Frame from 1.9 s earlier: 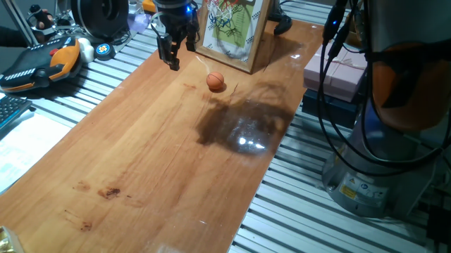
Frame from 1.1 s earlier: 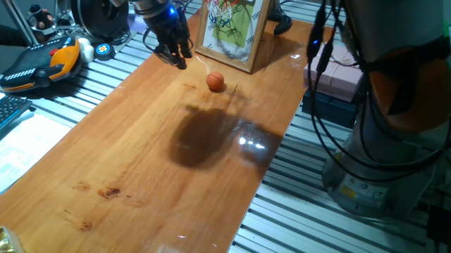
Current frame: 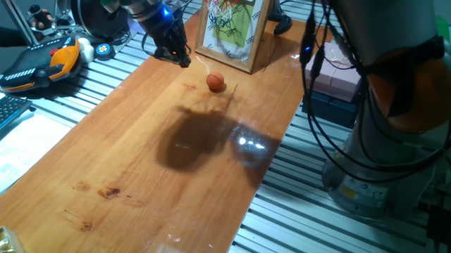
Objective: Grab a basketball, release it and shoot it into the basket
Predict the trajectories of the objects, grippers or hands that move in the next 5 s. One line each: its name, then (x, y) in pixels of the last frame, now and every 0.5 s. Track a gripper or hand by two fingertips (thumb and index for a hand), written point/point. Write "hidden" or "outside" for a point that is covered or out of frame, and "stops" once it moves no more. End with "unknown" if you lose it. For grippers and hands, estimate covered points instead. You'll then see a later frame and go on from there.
robot gripper: (185, 66)/(188, 61) (184, 60)/(187, 56) (183, 60)/(187, 56) (183, 61)/(189, 55) (185, 67)/(193, 52) (191, 72)/(200, 54) (198, 81)/(207, 62) (202, 85)/(211, 65) (206, 86)/(214, 67) stops
human hand: (41, 25)/(51, 18) (37, 19)/(48, 11) outside outside (37, 5)/(47, 1) (41, 7)/(51, 2) (47, 12)/(58, 6) (52, 14)/(62, 8) (56, 15)/(66, 9) stops

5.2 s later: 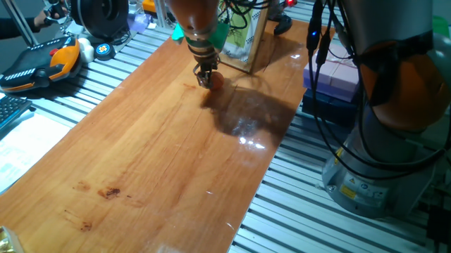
small orange basketball: (215, 81) (215, 81) (216, 79) (219, 72) (222, 66) (219, 67) (215, 73) (214, 76) (216, 77) stops
robot gripper: (209, 87)/(216, 69) (210, 85)/(215, 71) (210, 80)/(214, 73) (209, 76)/(212, 71) (207, 77)/(211, 68) (205, 79)/(211, 64) (204, 80)/(212, 62) (206, 82)/(216, 61) (210, 85)/(220, 64) (212, 85)/(221, 67) (212, 81)/(219, 67)
human hand: (56, 15)/(66, 9) (57, 15)/(67, 9) (55, 13)/(65, 7) (53, 11)/(63, 5) (48, 10)/(58, 4) (40, 7)/(51, 2) (34, 5)/(44, 0) (37, 6)/(47, 1) (42, 9)/(52, 3) (43, 8)/(54, 3) (39, 5)/(49, 1)

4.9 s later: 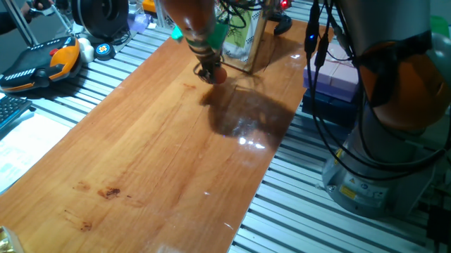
small orange basketball: (218, 75) (214, 66) (210, 53) (213, 39) (215, 30) (214, 32) (213, 33) (216, 21) (221, 6) hidden hidden
robot gripper: (213, 82)/(220, 68) (207, 73)/(216, 60) (202, 59)/(211, 46) (204, 44)/(213, 31) (207, 35)/(215, 23) (206, 38)/(214, 25) (205, 38)/(214, 26) (207, 27)/(216, 14) outside outside outside
human hand: (40, 6)/(51, 1) (34, 1)/(44, 0) outside outside outside outside (23, 7)/(34, 2) outside outside outside outside

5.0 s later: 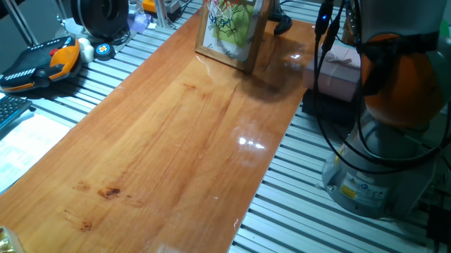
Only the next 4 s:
small orange basketball: hidden hidden hidden hidden hidden (207, 58) (80, 152) (45, 186) (10, 220)

